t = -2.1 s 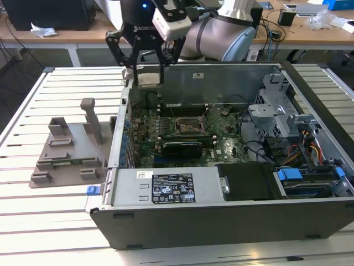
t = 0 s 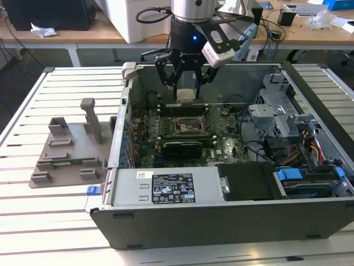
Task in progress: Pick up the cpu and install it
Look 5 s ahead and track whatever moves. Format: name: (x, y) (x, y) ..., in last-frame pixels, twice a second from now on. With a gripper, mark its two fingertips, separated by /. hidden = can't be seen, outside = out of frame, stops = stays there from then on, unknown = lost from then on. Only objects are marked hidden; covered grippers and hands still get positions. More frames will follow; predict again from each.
silver square CPU: (186, 95) (189, 99) (192, 102) (198, 104) stops
gripper: (189, 105)/(170, 106) (192, 108)/(173, 109) (195, 111)/(177, 112) (197, 111)/(180, 112) (204, 111)/(186, 113) (205, 112)/(188, 113) (205, 113)/(187, 112) (205, 113)/(187, 111) stops

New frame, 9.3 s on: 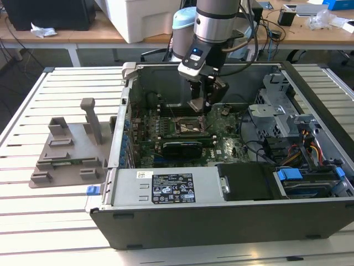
gripper: (201, 117)/(190, 106) (200, 117)/(191, 106) (200, 117)/(191, 106) (199, 118)/(192, 106) (199, 118)/(192, 105) (198, 118)/(193, 105) (198, 118)/(193, 106) (200, 118)/(195, 106) (199, 118)/(194, 106) (195, 119)/(191, 107) (194, 120)/(190, 108)

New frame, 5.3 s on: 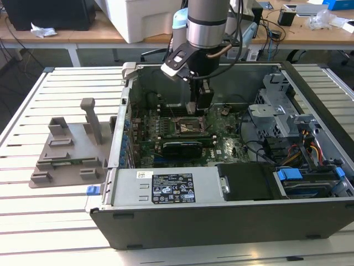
silver square CPU: (194, 108) (193, 110) (192, 113) (191, 115) (190, 117) (189, 120) stops
gripper: (194, 121)/(189, 109) (193, 123)/(189, 111) (193, 125)/(189, 113) (191, 127)/(187, 115) (188, 130)/(185, 118) (187, 133)/(184, 121) (186, 135)/(184, 123) stops

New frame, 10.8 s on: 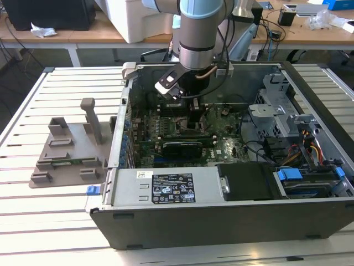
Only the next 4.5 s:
gripper: (186, 133)/(183, 121) (186, 130)/(184, 123) (185, 128)/(185, 128) (184, 130)/(184, 129) (187, 130)/(187, 130) (188, 122)/(188, 122) (188, 115)/(188, 115) (189, 107)/(189, 107) stops

